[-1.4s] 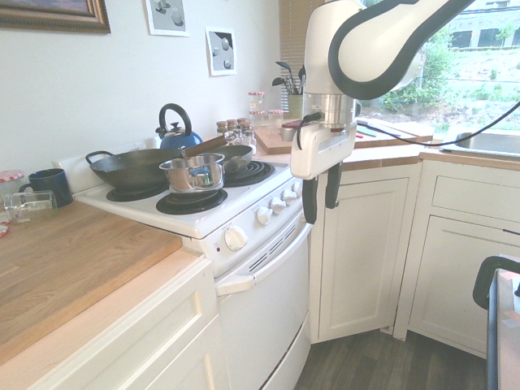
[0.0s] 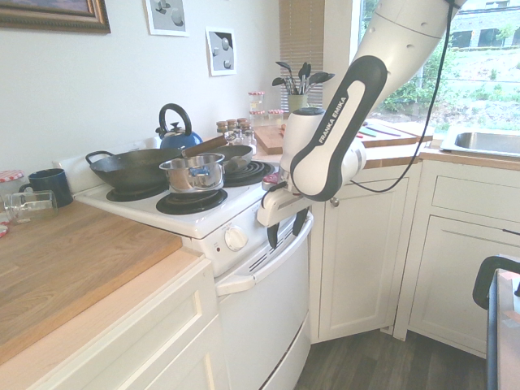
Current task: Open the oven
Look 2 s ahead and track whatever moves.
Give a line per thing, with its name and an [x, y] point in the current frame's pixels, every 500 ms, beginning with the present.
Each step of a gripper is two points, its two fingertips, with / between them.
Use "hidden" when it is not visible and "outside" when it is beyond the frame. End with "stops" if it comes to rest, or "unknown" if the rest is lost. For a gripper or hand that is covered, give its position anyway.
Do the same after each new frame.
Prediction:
white oven door: [267, 305] [267, 305] [268, 305] [283, 312] [294, 318]
robot gripper: [274, 248]/[295, 236] [272, 256]/[291, 243] [276, 262]/[291, 248] [311, 269]/[325, 255] [336, 274]/[349, 259]

